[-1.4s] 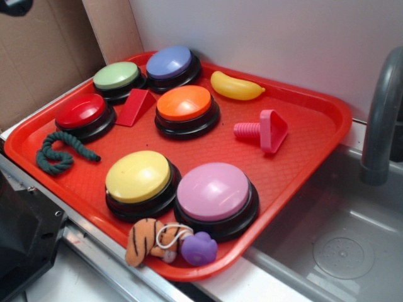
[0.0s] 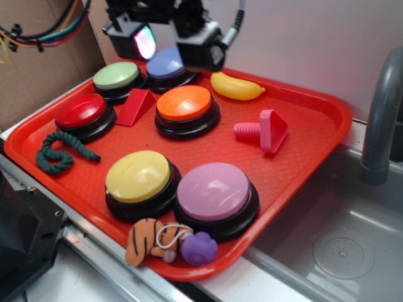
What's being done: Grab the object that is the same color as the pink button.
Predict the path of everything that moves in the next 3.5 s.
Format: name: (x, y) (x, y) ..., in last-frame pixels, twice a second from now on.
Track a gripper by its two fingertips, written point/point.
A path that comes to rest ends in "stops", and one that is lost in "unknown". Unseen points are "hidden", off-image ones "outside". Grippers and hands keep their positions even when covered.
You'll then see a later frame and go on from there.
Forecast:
pink plastic toy bolt: (264, 131) (264, 131) (264, 131) (268, 126) (266, 115) (224, 95) (162, 72) (112, 53)
robot's right gripper: (150, 62)/(203, 68) (207, 101)/(263, 106) (240, 121)/(293, 125) (255, 129)/(305, 137) (261, 122)/(285, 126) (240, 96)/(261, 99) (168, 64)/(187, 64) (97, 63)/(115, 63)

